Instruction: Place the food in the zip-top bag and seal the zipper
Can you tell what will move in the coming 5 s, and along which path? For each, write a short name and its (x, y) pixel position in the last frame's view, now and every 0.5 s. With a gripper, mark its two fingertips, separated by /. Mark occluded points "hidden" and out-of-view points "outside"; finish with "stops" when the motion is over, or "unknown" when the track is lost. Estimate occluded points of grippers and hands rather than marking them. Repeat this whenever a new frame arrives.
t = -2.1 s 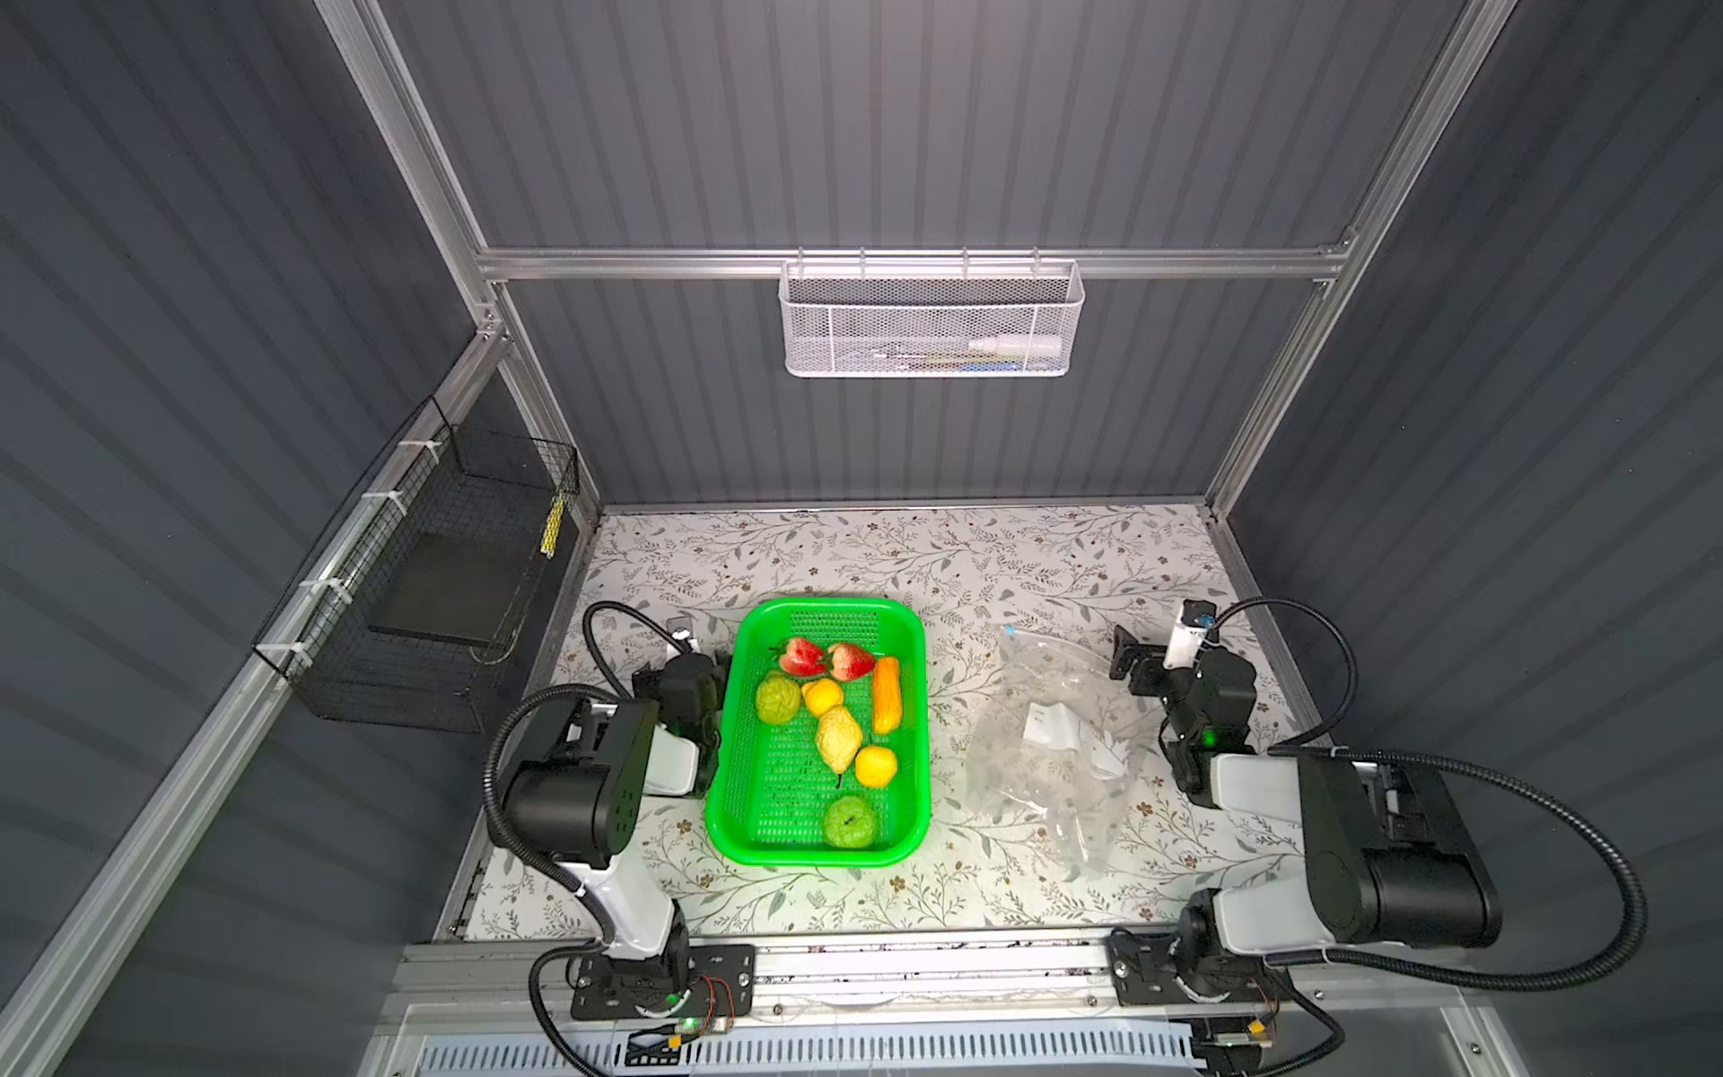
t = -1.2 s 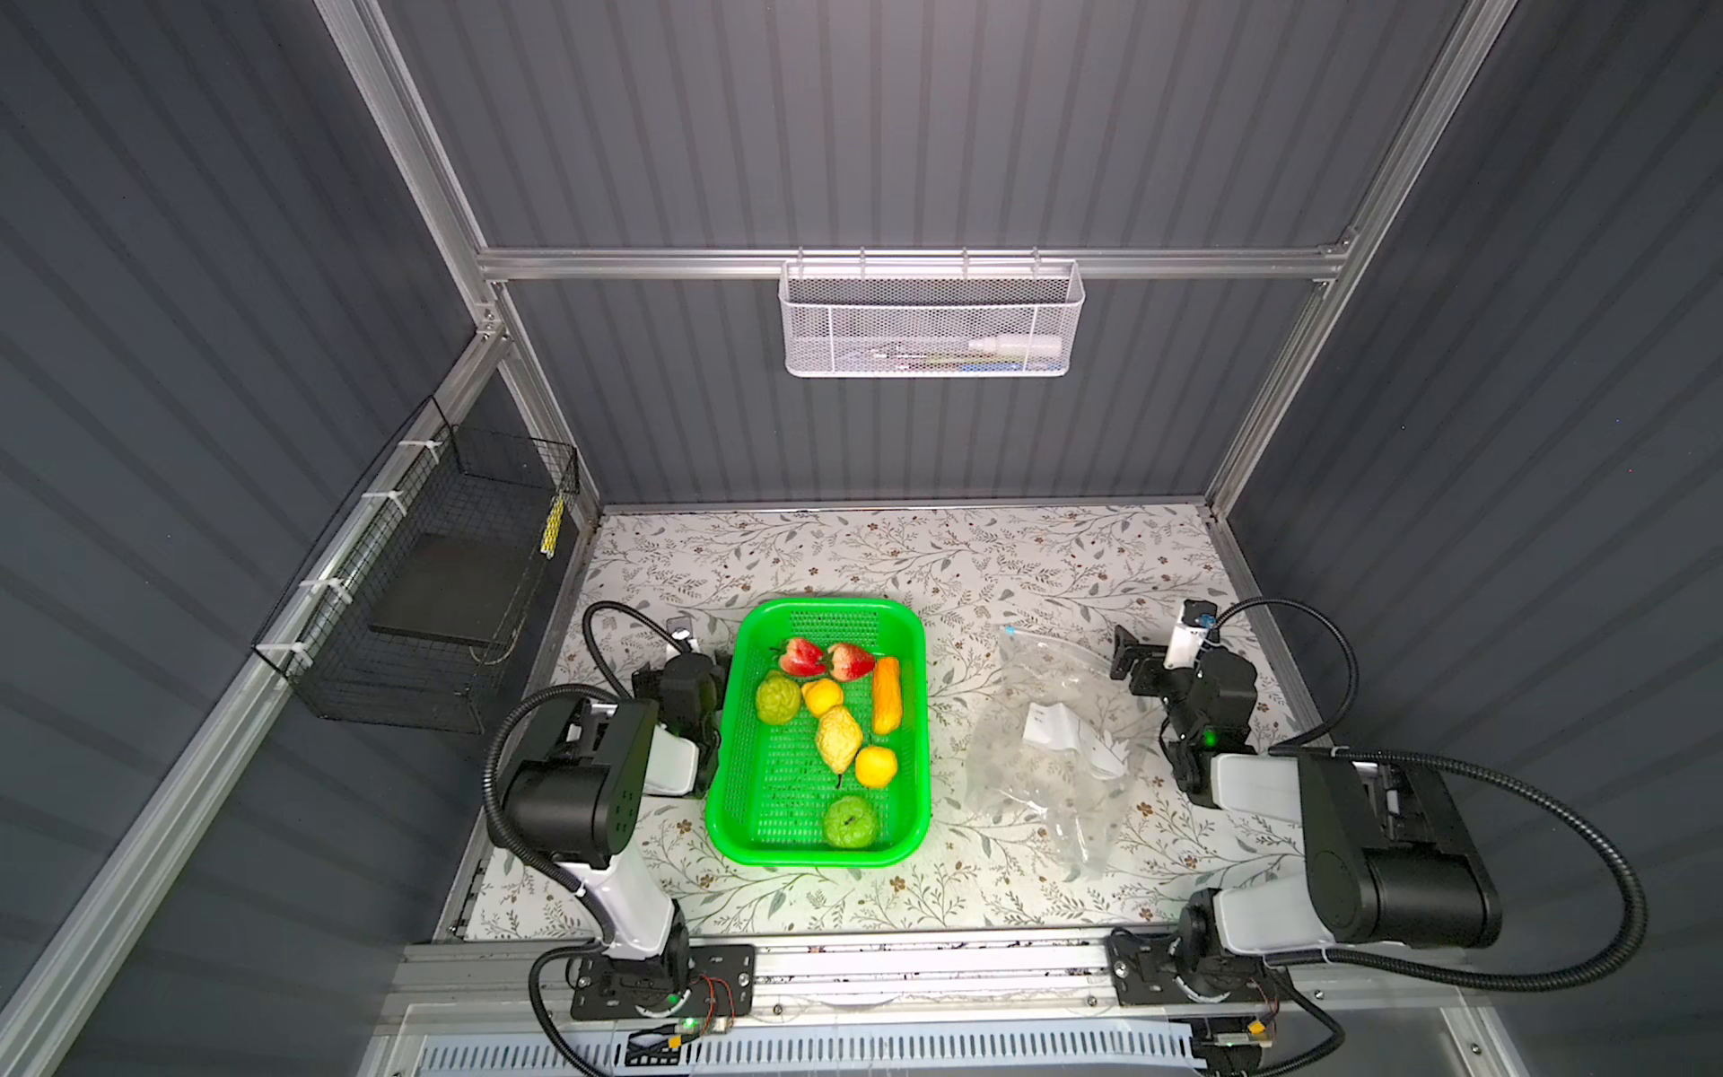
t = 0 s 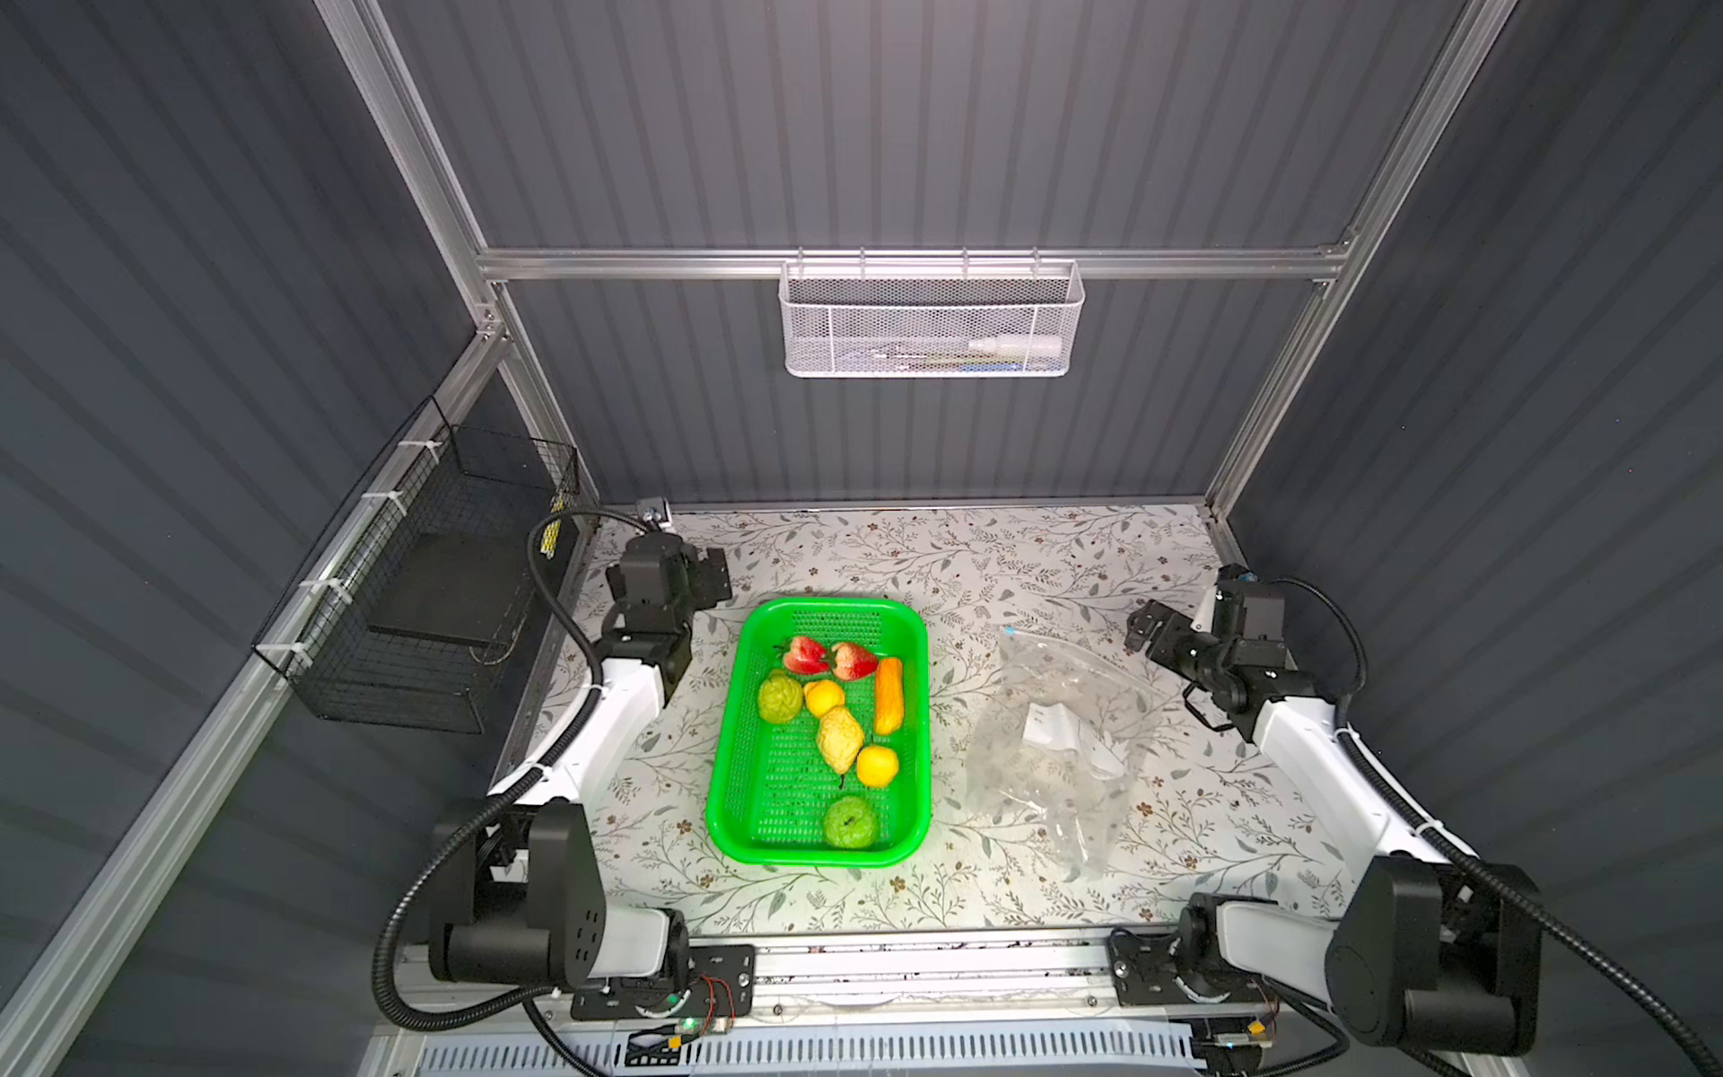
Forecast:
clear zip-top bag: (1055, 746) (1055, 746) (1055, 746) (1055, 746) (1061, 740) (1039, 687) (1026, 703) (1017, 699) (1006, 695) (1024, 673) (1116, 614)
robot's left gripper: (641, 565)/(711, 554) (844, 538)/(908, 545) (978, 611)/(1030, 619) (993, 655)/(1033, 660) (1036, 645)/(1037, 645) (1055, 589)/(1055, 590) (1037, 603)/(1037, 604) (1036, 600)/(1036, 601) (1033, 591)/(1034, 592) (1024, 558)/(1050, 590) (1002, 514)/(1055, 551)
robot's right gripper: (1133, 616)/(1190, 646) (1126, 673)/(1178, 712) (1137, 667)/(1188, 708) (1141, 660)/(1192, 700) (1139, 638)/(1193, 670) (1117, 590)/(1167, 596) (1098, 601)/(1125, 597) (1079, 598)/(1097, 594) (1060, 635)/(1073, 633) (1079, 629)/(1079, 629) (1174, 594)/(1174, 594)

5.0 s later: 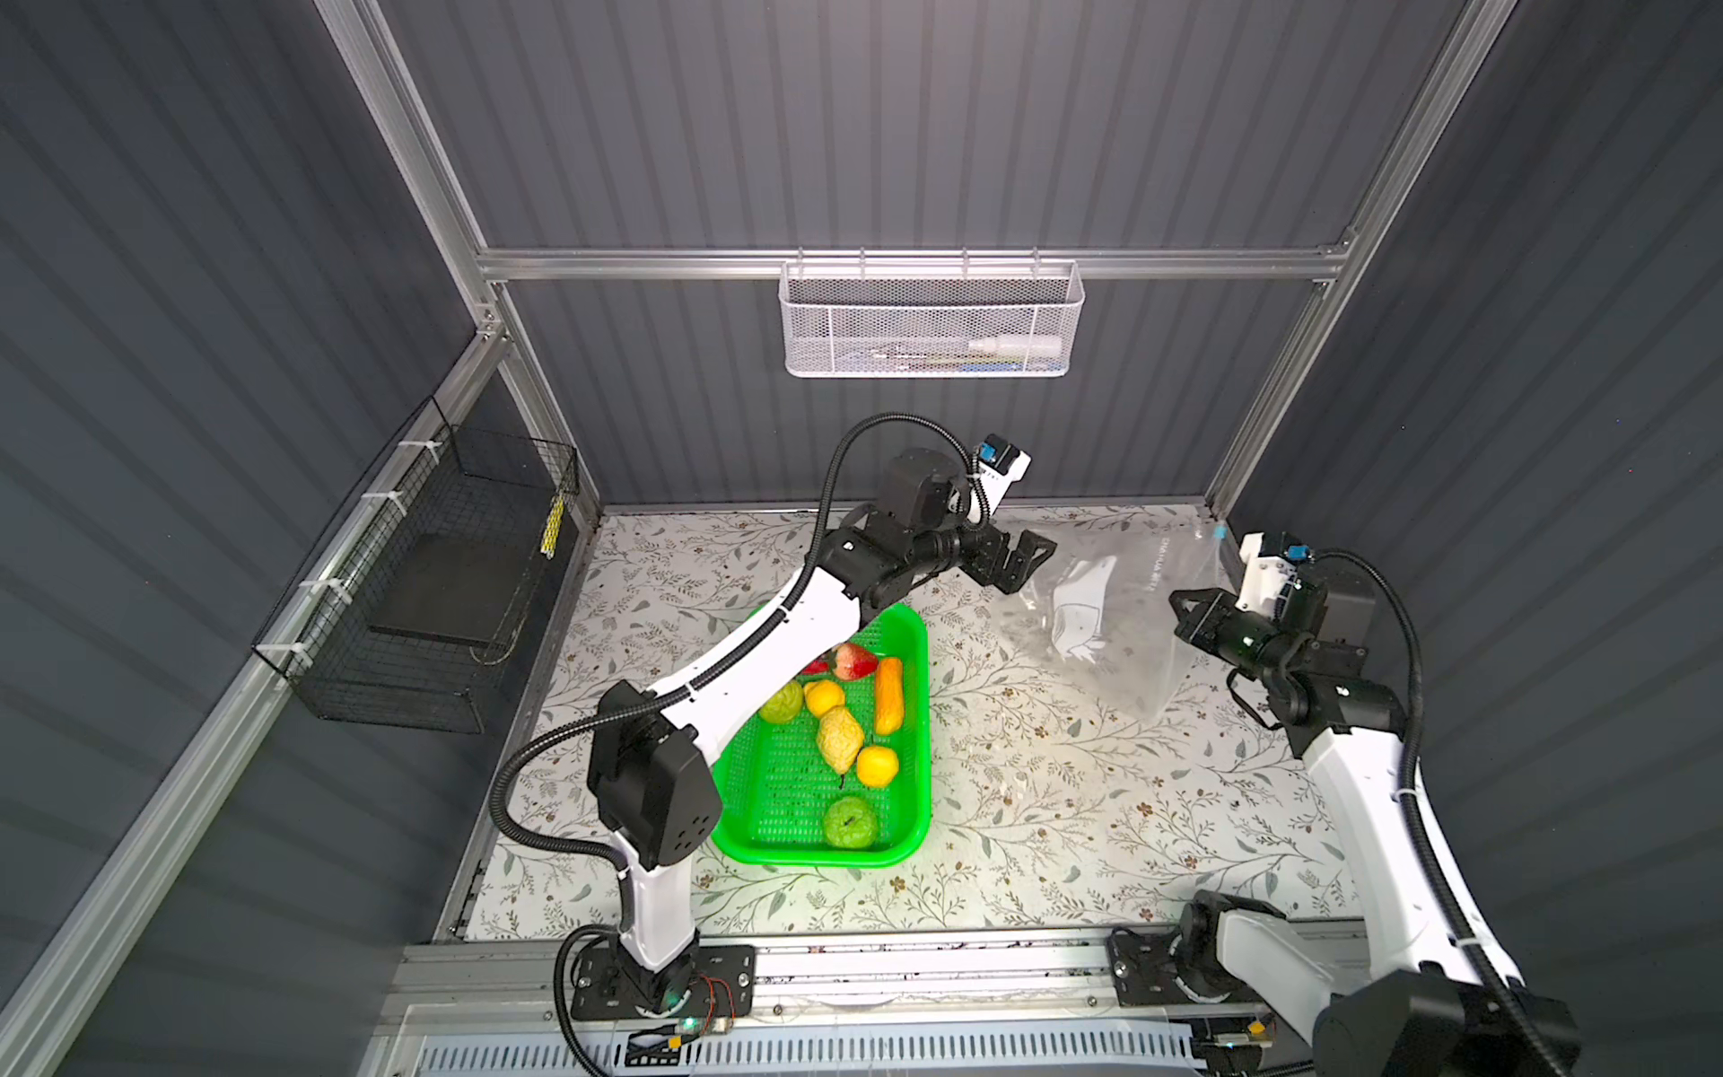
clear zip-top bag: (1120, 614) (1076, 615) (1052, 610) (1043, 602) (1037, 593) (1049, 592) (1071, 597) (1150, 596) (1119, 625) (1076, 635) (1060, 628)
robot's left gripper: (1000, 512)/(1055, 550) (1042, 572)/(1085, 598) (1049, 599)/(1081, 620) (1055, 625)/(1080, 643) (1062, 626)/(1063, 626) (1057, 621)/(1058, 621) (1064, 618)/(1065, 619) (1107, 594)/(1108, 594) (1051, 638)/(1052, 638) (976, 618)/(1017, 619) (870, 624)/(936, 626)
robot's right gripper: (1173, 596)/(1173, 596) (1081, 592)/(1081, 592) (1075, 583)/(1075, 583) (1070, 583)/(1070, 583) (1068, 567)/(1088, 584) (1123, 571)/(1150, 590) (1104, 606)/(1105, 606) (1210, 563)/(1210, 563) (1102, 609)/(1102, 609) (1051, 595)/(1051, 595) (1037, 589)/(1037, 589)

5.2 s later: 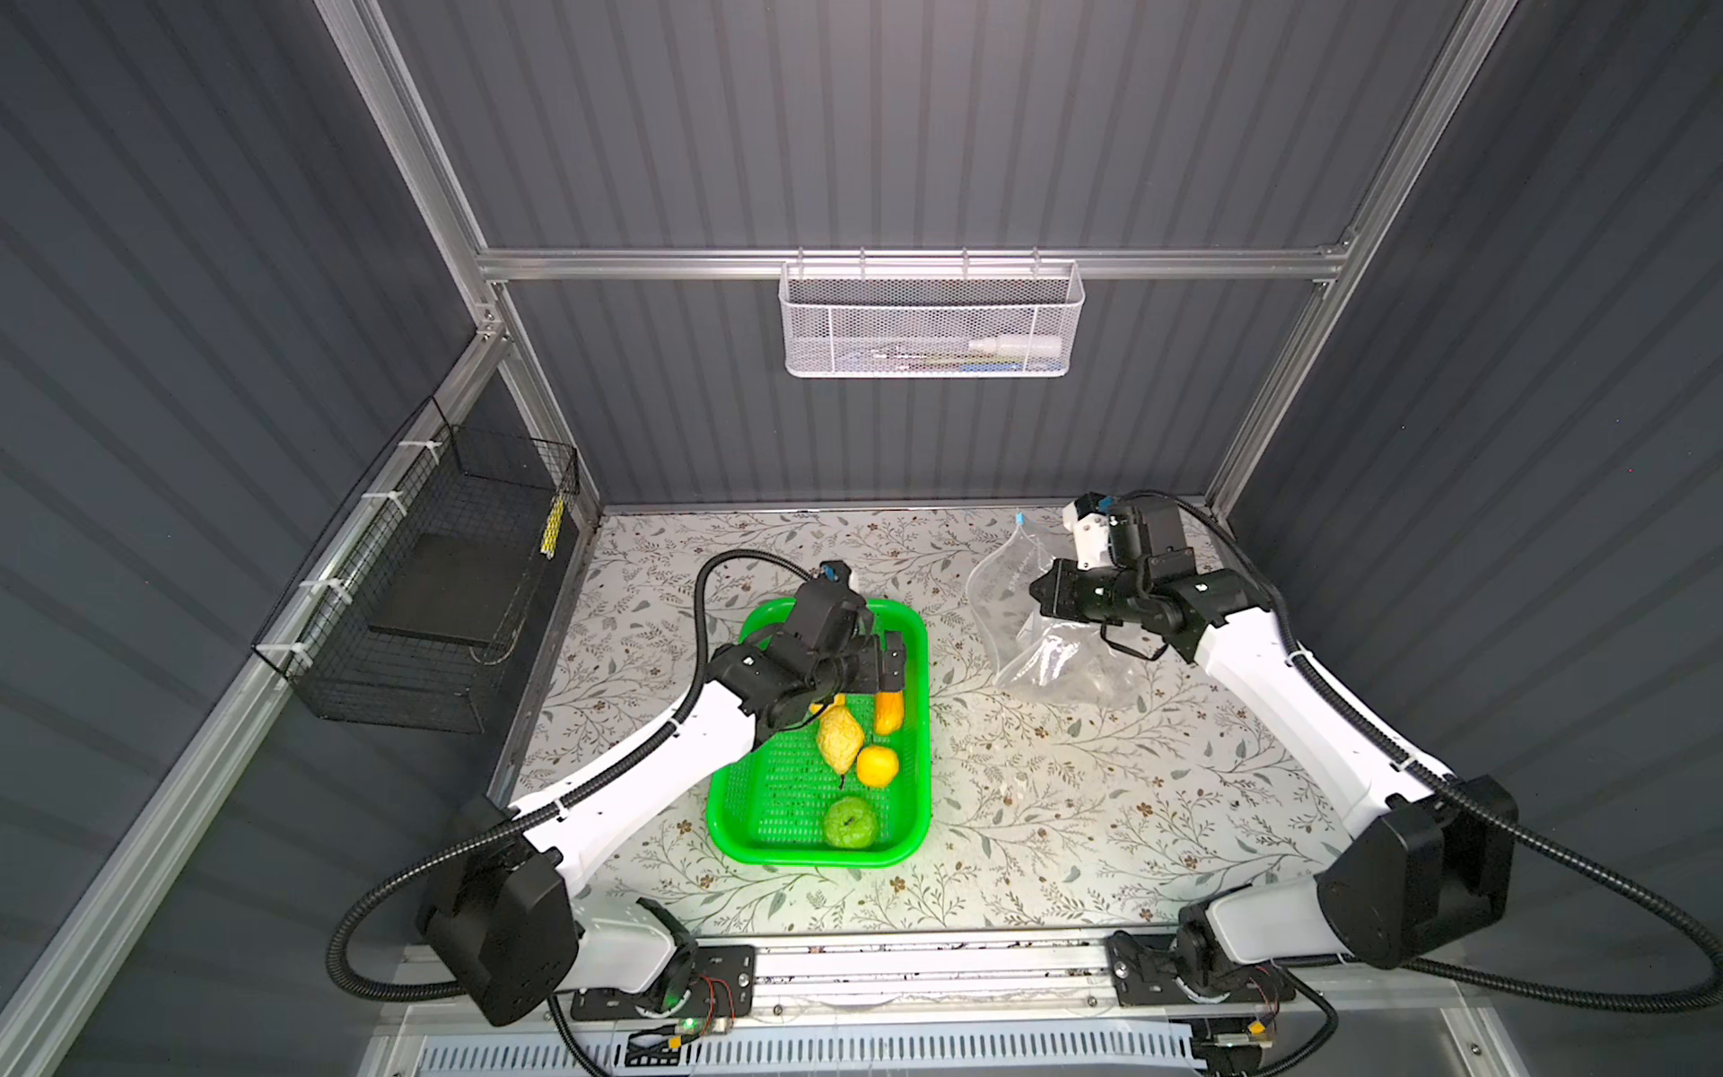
yellow pear: (840, 738) (840, 738) (840, 738) hidden hidden (922, 630) (992, 611) (983, 621) (972, 631) (972, 636) (1041, 671)
robot's left gripper: (834, 652)/(901, 651) (802, 710)/(868, 700) (810, 740)/(869, 729) (822, 745)/(860, 738) (833, 686)/(872, 681) (920, 601)/(955, 606) (988, 612)/(1019, 620) (977, 613)/(1010, 614) (964, 624)/(998, 622) (958, 626)/(998, 621) (950, 629)/(998, 624)
robot's right gripper: (1031, 585)/(1031, 585) (1030, 587)/(1030, 587) (1032, 586)/(1032, 586) (1033, 589)/(1033, 589) (1035, 592)/(1035, 592) (1021, 597)/(1022, 597) (1011, 595)/(1011, 595) (1003, 599)/(1004, 599) (986, 619)/(988, 619) stops

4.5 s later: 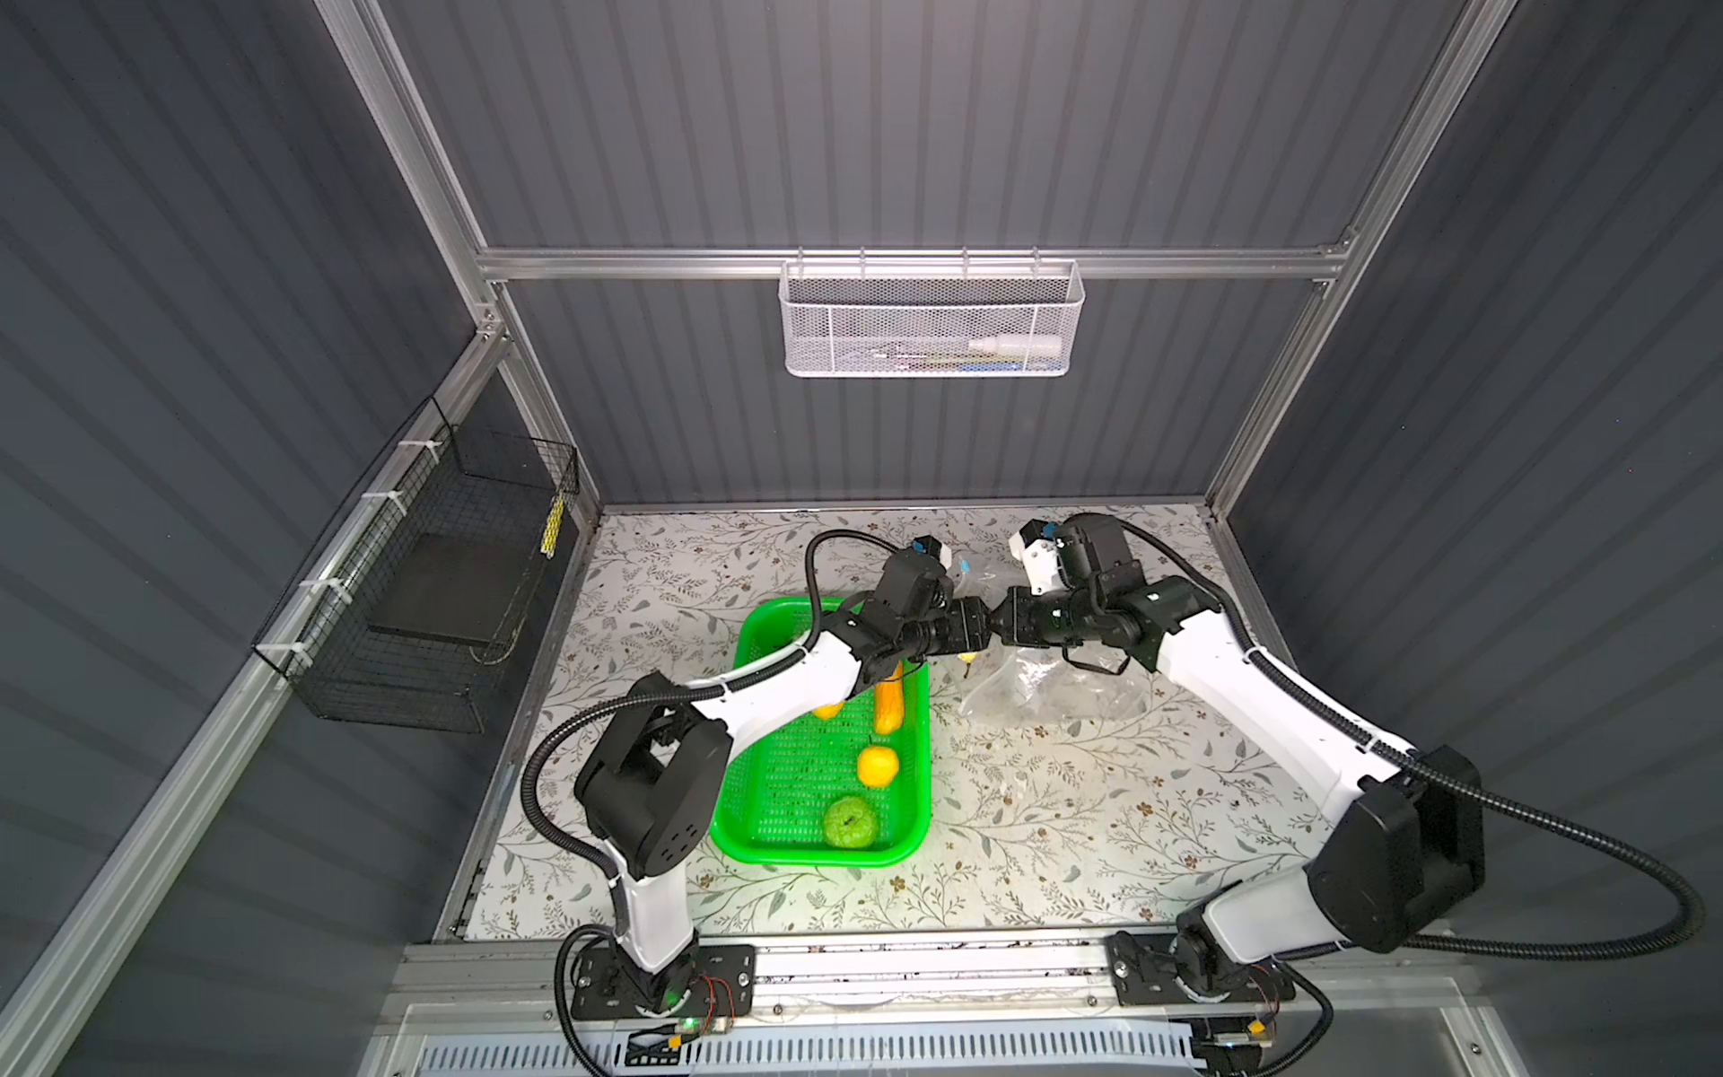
yellow pear: (972, 638) (1046, 673) (1091, 695) stops
orange carrot: (888, 695) (888, 695) (888, 695) (888, 695) (888, 695) (883, 694) (887, 681) (904, 640) (935, 632) (966, 624) (983, 623)
robot's left gripper: (956, 626)/(998, 621) (949, 629)/(998, 624) (923, 604)/(982, 610) (860, 658)/(915, 662) (863, 689)/(902, 689) (868, 701)/(900, 702) (874, 698)/(897, 699) (893, 648)/(917, 649) (948, 624)/(969, 625) (974, 629)/(994, 627) (979, 633)/(998, 629)

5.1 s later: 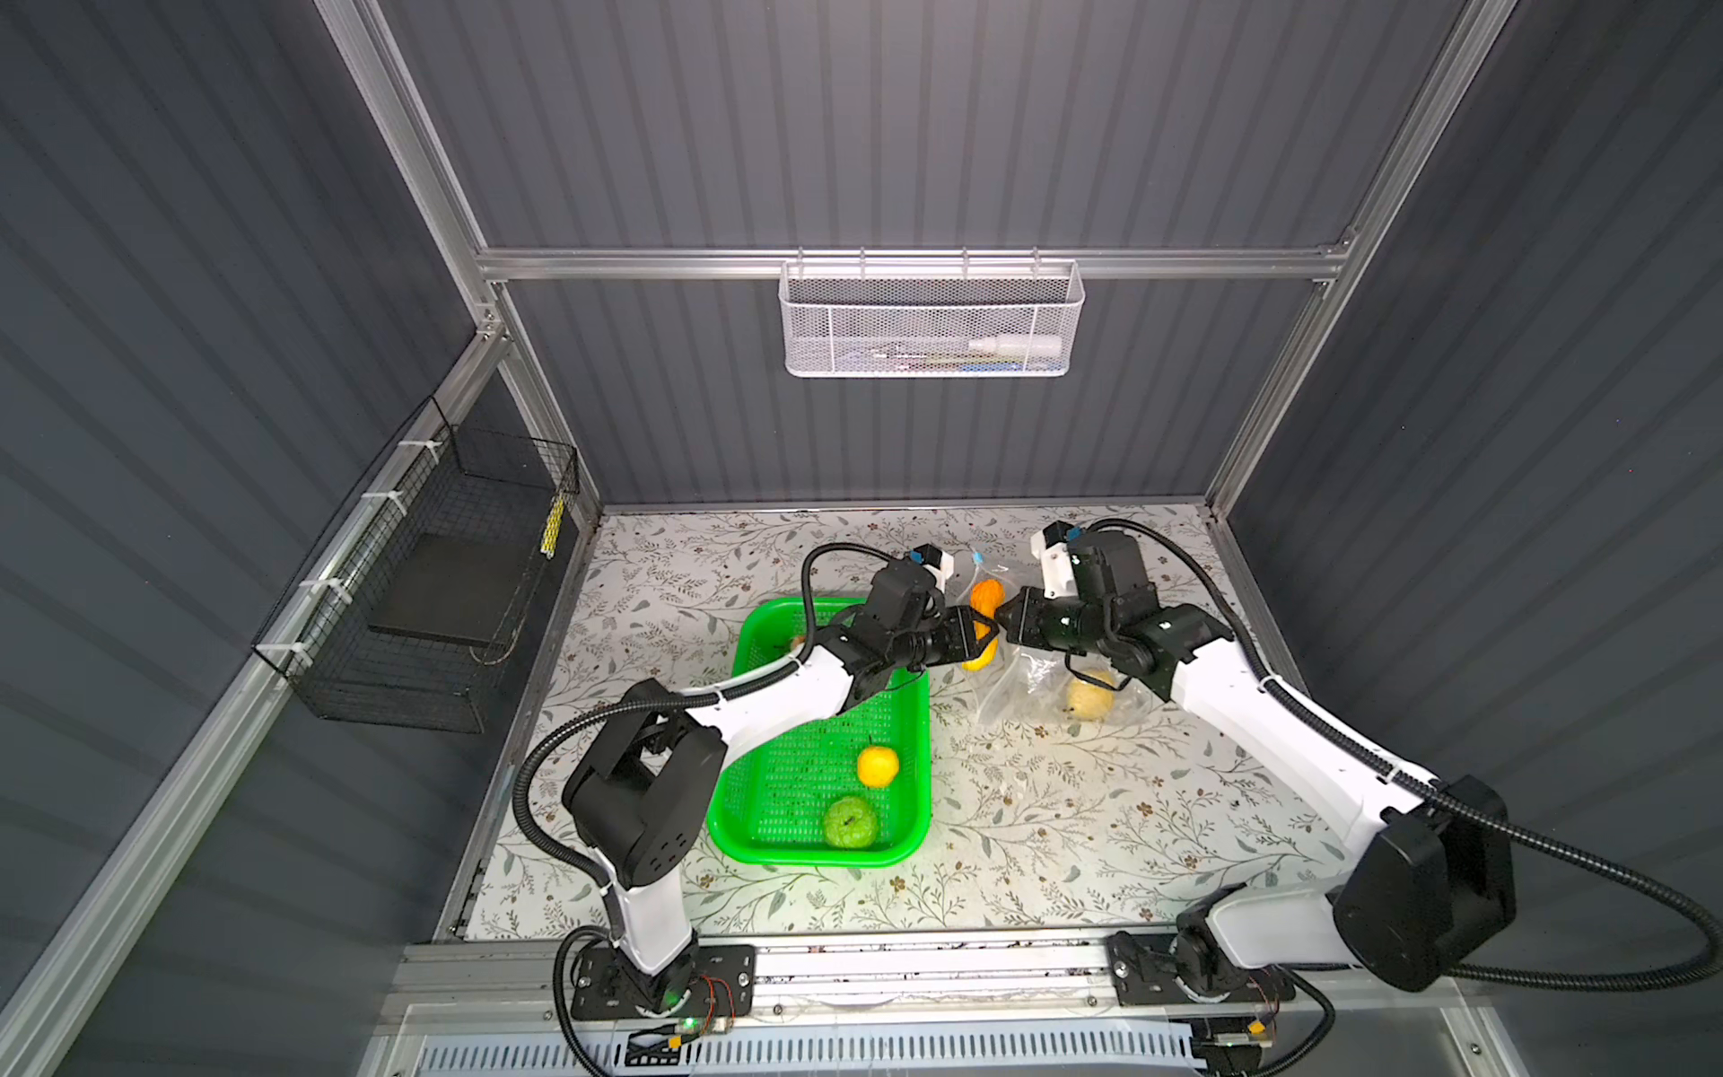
orange carrot: (983, 625) (1029, 673) (1049, 689) stops
yellow lemon: (878, 767) (878, 767) (878, 767) (878, 767) hidden hidden hidden hidden (937, 635) (961, 625) (983, 639)
robot's left gripper: (979, 634)/(998, 630) (963, 645)/(998, 641) (933, 607)/(994, 610) (846, 670)/(912, 685) (840, 727)/(897, 752) (849, 750)/(899, 777) (852, 758)/(892, 780) (858, 742)/(889, 759) (903, 653)/(937, 666) (959, 619)/(990, 633) (978, 637)/(1007, 647)

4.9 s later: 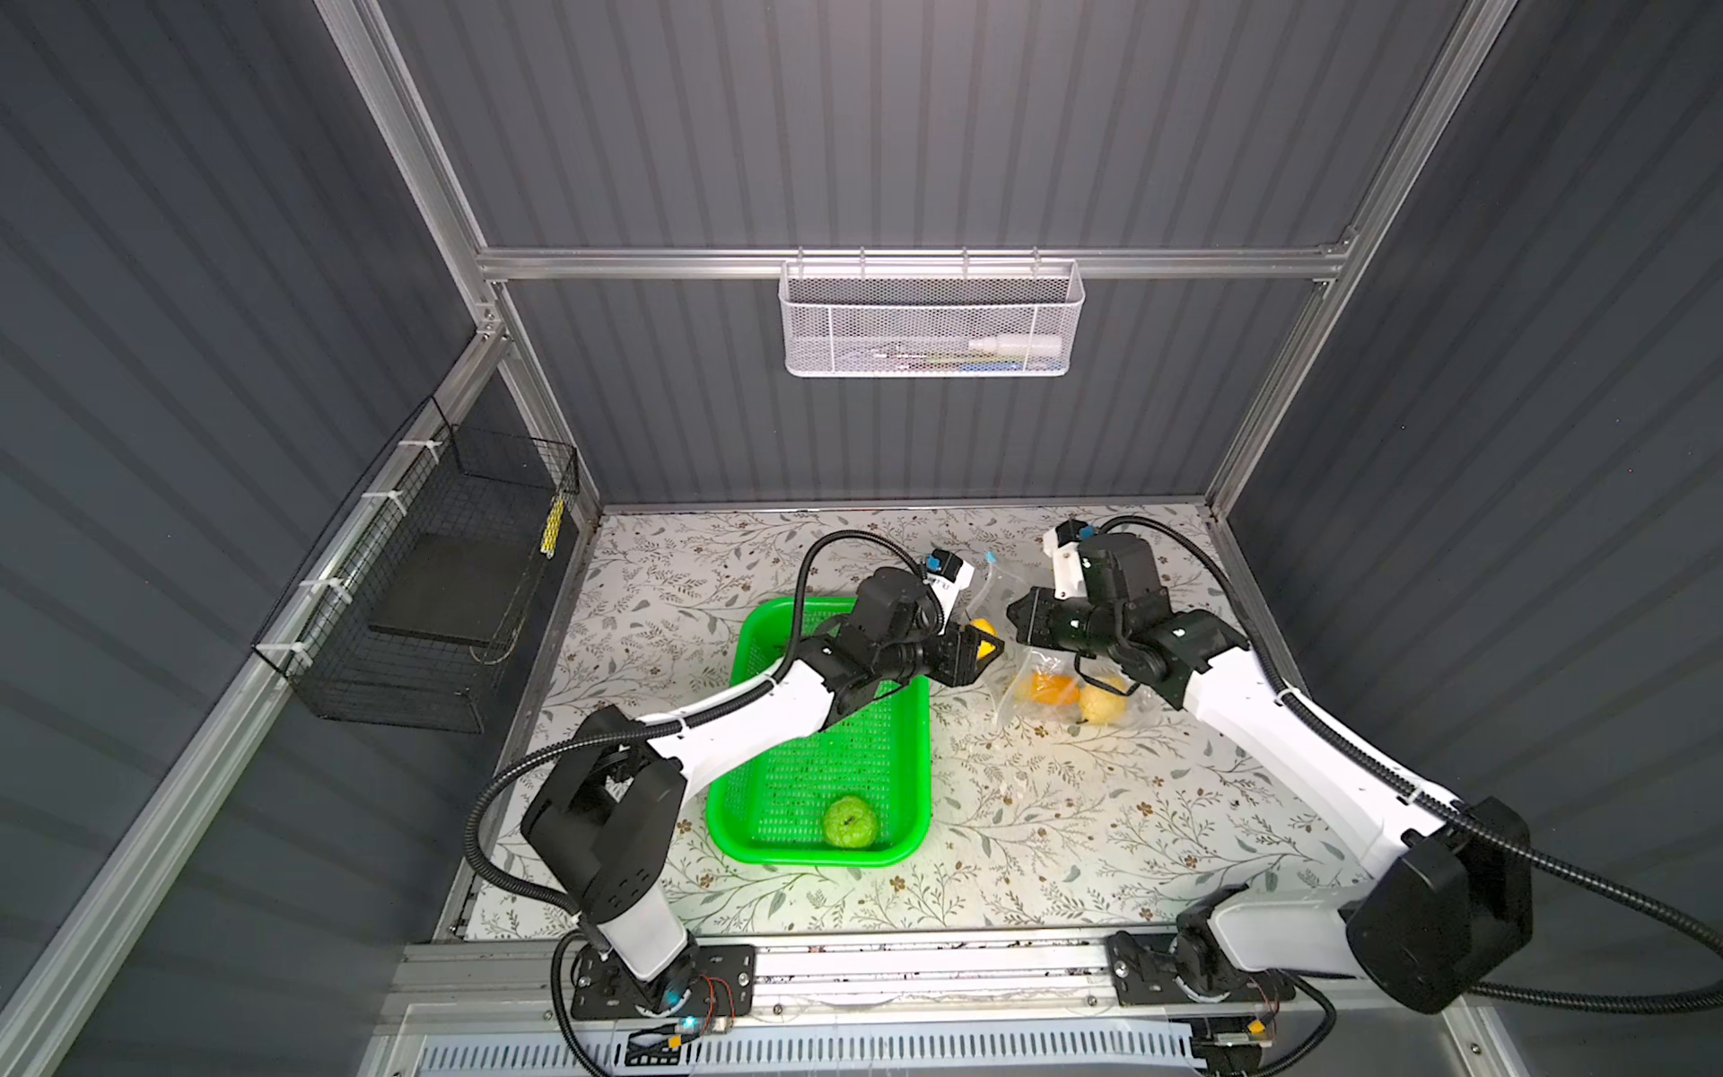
clear zip-top bag: (1047, 649) (1044, 652) (1045, 652) (1049, 652) (1054, 652) (1055, 645) (1063, 620) (1080, 618) (1092, 648) (1085, 658) (1079, 657)
yellow pear: (1101, 703) (1101, 703) (1102, 703) (1108, 705) (1111, 705) (1108, 705) (1079, 684) (1082, 688) (1123, 725) stops
orange carrot: (1053, 689) (1050, 687) (1052, 687) (1059, 691) (1063, 692) (1061, 690) (1051, 668) (1062, 668) (1091, 700) stops
yellow lemon: (980, 638) (993, 641) (1002, 666) (1006, 670) (1011, 668) (1014, 666) (1026, 648) (1059, 644) (1105, 661) stops
robot's left gripper: (974, 638)/(1004, 648) (981, 636)/(1013, 644) (968, 639)/(1010, 649) (954, 625)/(1011, 638) (928, 619)/(974, 626) (975, 636)/(981, 636) (1000, 594)/(1000, 594) (1012, 556)/(1013, 556) (1038, 599)/(1039, 599) (971, 619)/(1018, 619) (849, 653)/(918, 662)
robot's right gripper: (1006, 606)/(1008, 607) (1002, 609)/(1005, 609) (1002, 607)/(1005, 607) (1010, 608)/(1013, 608) (1013, 607)/(1016, 607) (1018, 602)/(1021, 602) (1077, 585)/(1081, 585) (1139, 571)/(1142, 572) (1140, 563)/(1143, 563) (1071, 595)/(1074, 595) (1062, 591)/(1065, 592)

